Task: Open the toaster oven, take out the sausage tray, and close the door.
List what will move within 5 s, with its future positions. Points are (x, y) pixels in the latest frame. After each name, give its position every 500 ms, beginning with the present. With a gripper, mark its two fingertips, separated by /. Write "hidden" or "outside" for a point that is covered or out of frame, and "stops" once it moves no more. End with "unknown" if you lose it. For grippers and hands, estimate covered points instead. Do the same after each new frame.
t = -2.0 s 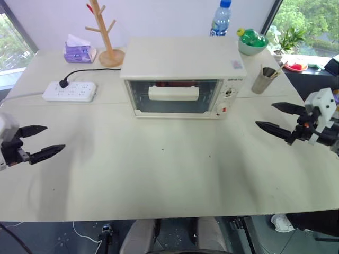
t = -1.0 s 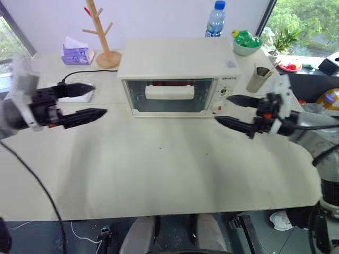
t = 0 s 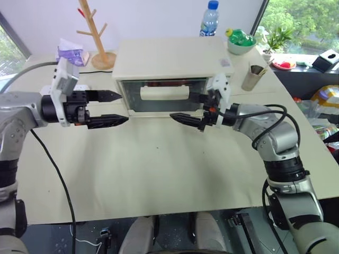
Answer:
glass toaster oven door: (165, 97) (163, 108) (163, 113) (164, 113) (164, 114) (165, 119) (166, 128) (168, 137) (167, 137) (166, 137) (164, 137)
left gripper: (122, 96)/(129, 119) (131, 85)/(139, 105) (139, 84)/(145, 96) (142, 93)/(144, 96) (142, 103)/(143, 106) (144, 109)/(145, 111) (143, 112)/(144, 115) (141, 116)/(142, 118) (133, 114)/(137, 120) (123, 109)/(131, 120) (125, 106)/(132, 119)
right gripper: (181, 96)/(169, 115) (176, 112)/(168, 133) (175, 122)/(167, 143) (176, 121)/(168, 142) (186, 126)/(178, 148) (209, 143)/(202, 166) (212, 132)/(205, 155) (216, 121)/(207, 143) (196, 113)/(190, 129) (171, 104)/(168, 113) (169, 96)/(167, 107)

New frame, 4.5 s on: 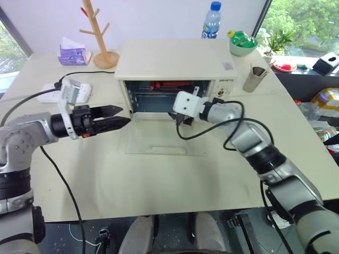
metal baking tray: (167, 81) (165, 80) (162, 80) (161, 79) (163, 81) (163, 85) (165, 92) (167, 98) (168, 105) (168, 110) (170, 115)
red sausage: (153, 81) (150, 80) (147, 80) (147, 79) (149, 81) (150, 85) (152, 93) (153, 99) (154, 106) (154, 111) (155, 117)
red sausage: (159, 80) (156, 79) (153, 78) (153, 78) (155, 79) (156, 83) (158, 91) (160, 97) (160, 104) (160, 109) (162, 115)
red sausage: (177, 84) (174, 83) (171, 82) (171, 81) (173, 81) (174, 84) (176, 90) (178, 96) (179, 101) (180, 105) (181, 111)
left gripper: (123, 109)/(131, 120) (125, 106)/(132, 119) (126, 103)/(134, 117) (128, 99)/(136, 113) (131, 95)/(138, 109) (131, 94)/(137, 107) (131, 93)/(138, 106) (131, 92)/(138, 105) (131, 91)/(137, 104) stops
right gripper: (171, 104)/(168, 113) (169, 96)/(167, 107) (168, 89)/(167, 101) (169, 86)/(168, 95) (170, 88)/(170, 92) (170, 91)/(170, 96) (171, 99)/(172, 103) (173, 105)/(173, 109) (174, 111)/(174, 115) (174, 115)/(175, 120) (176, 121)/(178, 126)

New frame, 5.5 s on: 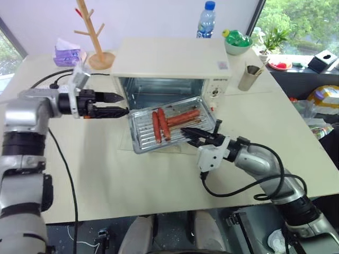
glass toaster oven door: (160, 134) (160, 134) (161, 134) (163, 134) (163, 134) (163, 134) (163, 134) (163, 134) (164, 135) (162, 135) (162, 97)
metal baking tray: (172, 124) (166, 139) (156, 141) (154, 138) (155, 137) (156, 139) (148, 145) (115, 149) (83, 153) (50, 151) (47, 152)
red sausage: (156, 127) (152, 144) (143, 146) (141, 143) (142, 142) (144, 143) (140, 148) (111, 156) (83, 165) (51, 162) (49, 163)
red sausage: (164, 124) (159, 139) (150, 141) (148, 138) (149, 137) (153, 139) (152, 148) (123, 151) (93, 154) (61, 150) (59, 151)
red sausage: (183, 117) (175, 129) (167, 128) (165, 125) (166, 124) (175, 132) (171, 148) (142, 143) (113, 139) (81, 132) (79, 134)
left gripper: (124, 98)/(130, 112) (110, 130)/(107, 134) (124, 141)/(118, 144) (135, 143)/(129, 146) (137, 141)/(134, 143) (139, 142)/(136, 144) (135, 149)/(132, 151) (106, 158)/(104, 161) (77, 168)/(75, 171) (45, 167)/(44, 170) (43, 168)/(42, 171)
right gripper: (180, 129)/(182, 133) (177, 140)/(179, 144) (170, 140)/(173, 144) (168, 137)/(171, 142) (168, 137)/(172, 141) (169, 138)/(173, 143) (179, 138)/(181, 162) (198, 135)/(195, 155) (217, 131)/(210, 148) (202, 134)/(196, 150) (199, 111)/(191, 126)

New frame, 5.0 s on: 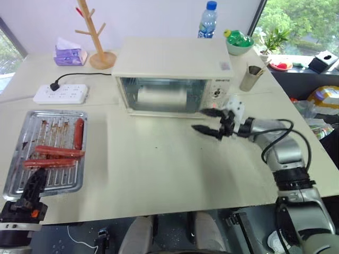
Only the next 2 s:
metal baking tray: (47, 152) (82, 163) (117, 162) (148, 159) (166, 156)
red sausage: (49, 163) (80, 171) (113, 167) (140, 161) (156, 157)
red sausage: (59, 151) (92, 163) (124, 164) (149, 162) (163, 160)
red sausage: (79, 134) (114, 152) (147, 161) (173, 168) (188, 171)
left gripper: (43, 168)/(42, 171) (72, 173)/(71, 176) (105, 164)/(102, 166) (134, 153)/(131, 155) (151, 146)/(148, 148)
right gripper: (199, 111)/(191, 126) (203, 131)/(200, 154) (212, 138)/(207, 164) (223, 145)/(215, 170) (230, 148)/(220, 173)

